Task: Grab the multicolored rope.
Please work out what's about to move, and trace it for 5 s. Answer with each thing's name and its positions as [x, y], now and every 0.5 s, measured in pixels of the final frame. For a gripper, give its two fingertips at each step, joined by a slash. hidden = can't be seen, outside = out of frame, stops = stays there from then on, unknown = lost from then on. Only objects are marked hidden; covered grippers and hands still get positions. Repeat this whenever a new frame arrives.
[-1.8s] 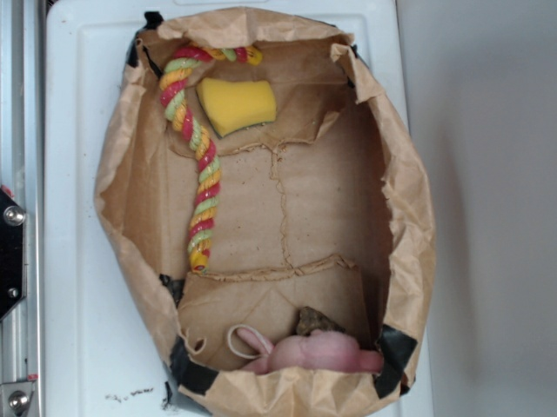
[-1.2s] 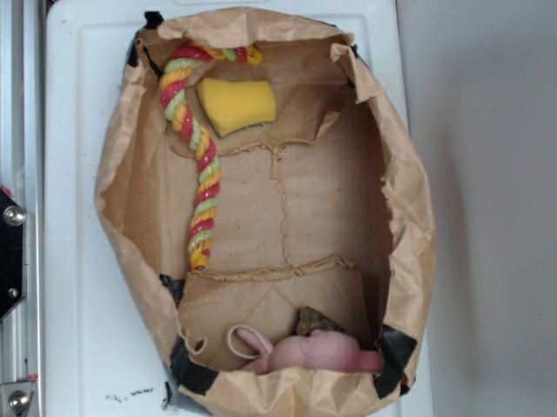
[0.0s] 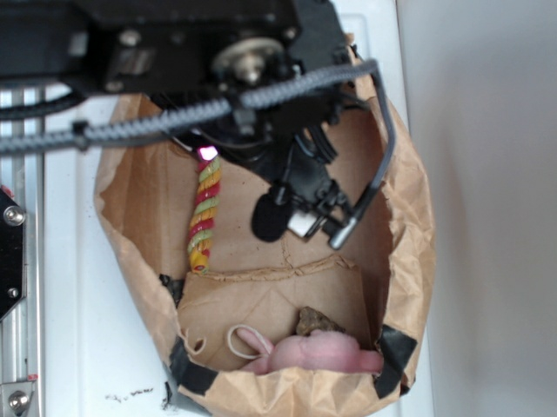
black robot gripper: [207, 153]/[268, 198] [194, 154]/[256, 194] [192, 154]/[253, 193] [205, 154]/[266, 174] [196, 142]/[256, 153] [179, 135]/[239, 146] [175, 132]/[232, 145] [174, 126]/[230, 143] [171, 121]/[226, 143] [154, 139]/[213, 156] [148, 152]/[209, 163]

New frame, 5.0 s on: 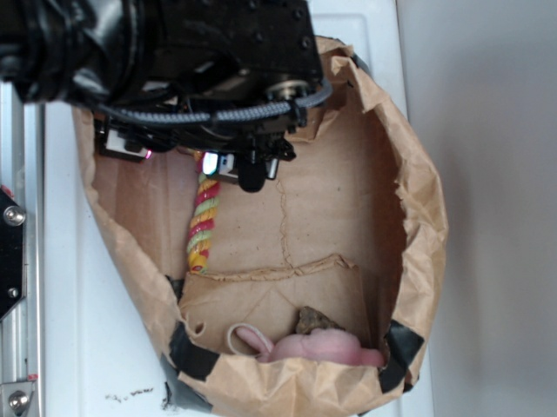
black robot gripper: [148, 152]/[209, 163] [164, 156]/[223, 165] [181, 159]/[237, 167] [193, 163]/[247, 170] [190, 159]/[243, 171] [187, 153]/[240, 167] [187, 152]/[238, 165] [190, 151]/[232, 161] [191, 151]/[220, 159] [191, 152]/[211, 158] [188, 156]/[206, 163]

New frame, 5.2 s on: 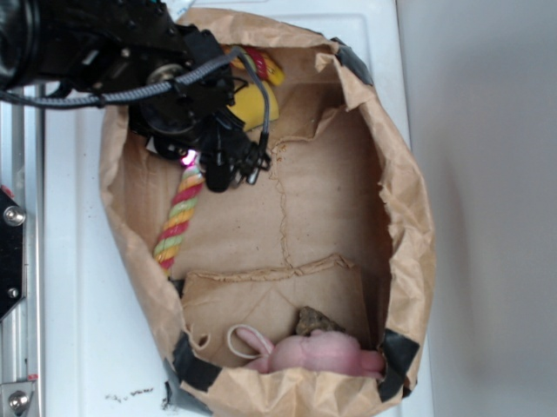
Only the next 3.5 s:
multicolored twisted rope: [194, 144] [175, 147] [191, 158] [207, 169] [237, 190] [269, 214] [241, 213] [235, 168]
yellow sponge: [241, 107] [244, 112] [248, 114] [253, 115] hidden hidden hidden hidden
black robot gripper: [186, 157]/[204, 165] [162, 160]/[179, 171] [178, 171]/[194, 184] [193, 183]/[209, 197] [220, 202]/[235, 219] [249, 223]/[264, 243] [211, 228]/[227, 251] [206, 180]/[221, 201]

